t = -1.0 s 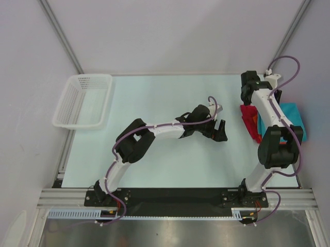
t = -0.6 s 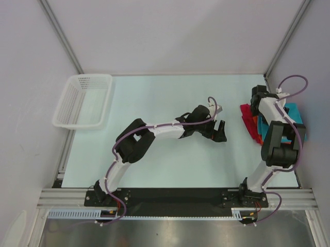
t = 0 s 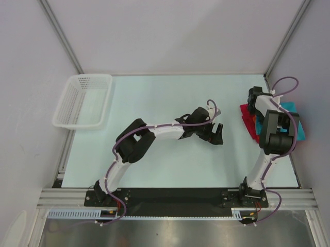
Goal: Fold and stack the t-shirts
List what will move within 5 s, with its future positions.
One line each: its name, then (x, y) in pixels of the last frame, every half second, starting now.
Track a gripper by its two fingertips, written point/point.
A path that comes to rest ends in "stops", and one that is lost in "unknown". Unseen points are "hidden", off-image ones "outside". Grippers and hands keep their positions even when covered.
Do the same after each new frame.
robot's left gripper: (210, 137)/(222, 143) (209, 137)/(221, 143) (202, 139)/(214, 146) (199, 138)/(211, 145) (189, 123)/(204, 131) (116, 104)/(138, 104) (105, 126)/(126, 125) stops
robot's right gripper: (274, 128)/(280, 130) (286, 115)/(291, 119) (279, 118)/(283, 120) (278, 116)/(282, 118) (271, 83)/(277, 87) (191, 126)/(197, 126) (165, 132)/(174, 131) (167, 133)/(176, 132) (168, 133)/(177, 132) (209, 119)/(219, 122) (250, 113)/(258, 118)

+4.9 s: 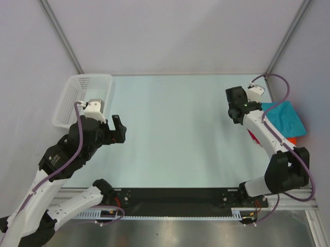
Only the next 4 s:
robot's left gripper: (104, 127)/(126, 127) (111, 125)/(132, 127) (111, 123)/(132, 126) (113, 121)/(133, 125) (112, 123)/(133, 126) (113, 124)/(133, 127) (111, 124)/(131, 126) (110, 125)/(131, 127) (105, 121)/(126, 122)
robot's right gripper: (242, 113)/(250, 117) (277, 118)/(283, 124) (293, 138)/(298, 143) (293, 126)/(298, 131) (286, 100)/(291, 106) (269, 122)/(275, 126) (198, 119)/(205, 120) (141, 134)/(147, 131) (131, 132)/(138, 129)

